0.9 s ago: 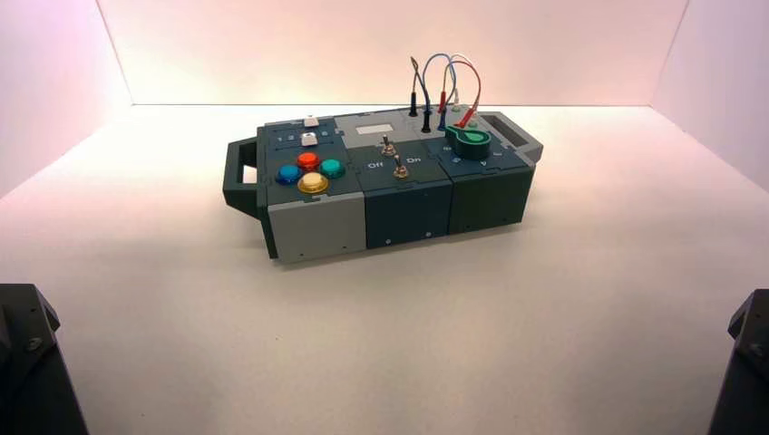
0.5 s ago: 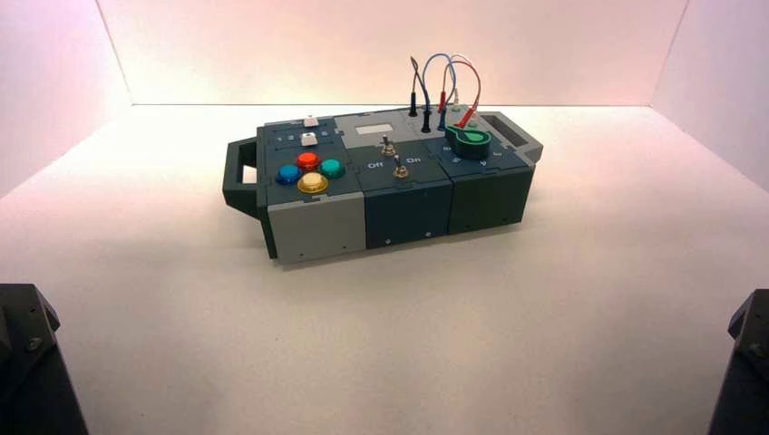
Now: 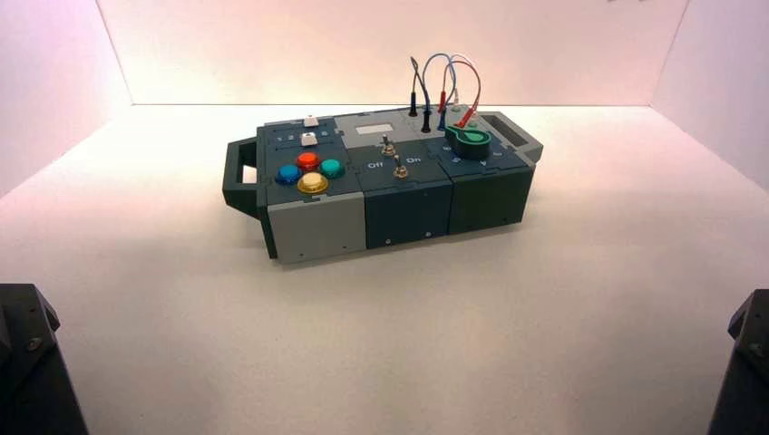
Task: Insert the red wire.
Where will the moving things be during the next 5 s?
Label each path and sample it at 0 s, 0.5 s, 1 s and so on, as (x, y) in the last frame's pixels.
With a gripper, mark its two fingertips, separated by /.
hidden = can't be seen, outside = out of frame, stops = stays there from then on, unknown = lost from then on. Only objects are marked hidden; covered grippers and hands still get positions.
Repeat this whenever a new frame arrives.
robot's left gripper: outside outside (220, 10)/(220, 10) (231, 18)/(231, 18) stops
robot's right gripper: outside (562, 23)/(630, 29) (518, 55)/(578, 67) (484, 68)/(537, 81) (464, 83)/(514, 94) (452, 93)/(502, 104) (450, 102)/(497, 112) (469, 107)/(477, 108) (468, 95)/(468, 95) (466, 81)/(467, 81) (470, 77)/(470, 77)

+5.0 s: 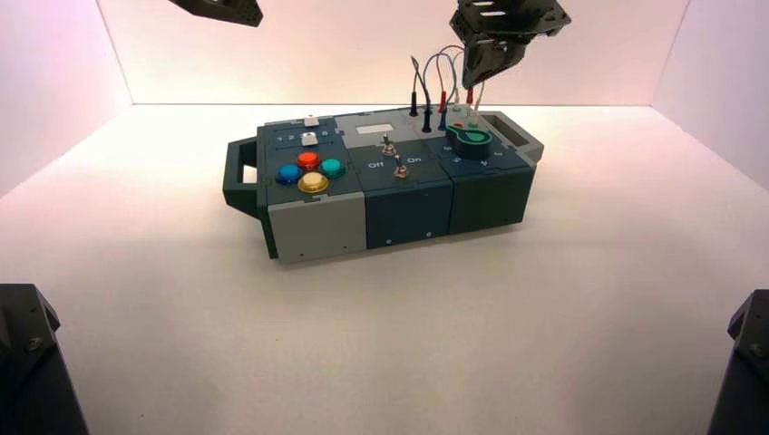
robot's left gripper: (233, 22)/(233, 23) (233, 22)/(233, 22) (233, 21)/(233, 22) (233, 21)/(233, 21) (232, 21)/(233, 21) (233, 22)/(233, 22) (233, 22)/(233, 22) (232, 21)/(232, 21) (227, 20)/(227, 20) (203, 3)/(203, 3) (192, 0)/(192, 0)
robot's right gripper: (469, 77)/(469, 77) (465, 81)/(465, 81) (466, 83)/(466, 83) (457, 86)/(457, 86) (457, 88)/(457, 88) (458, 87)/(458, 87) (457, 94)/(457, 94) (459, 102)/(459, 102) (458, 104)/(458, 104) (443, 106)/(465, 97) (445, 103)/(467, 95)

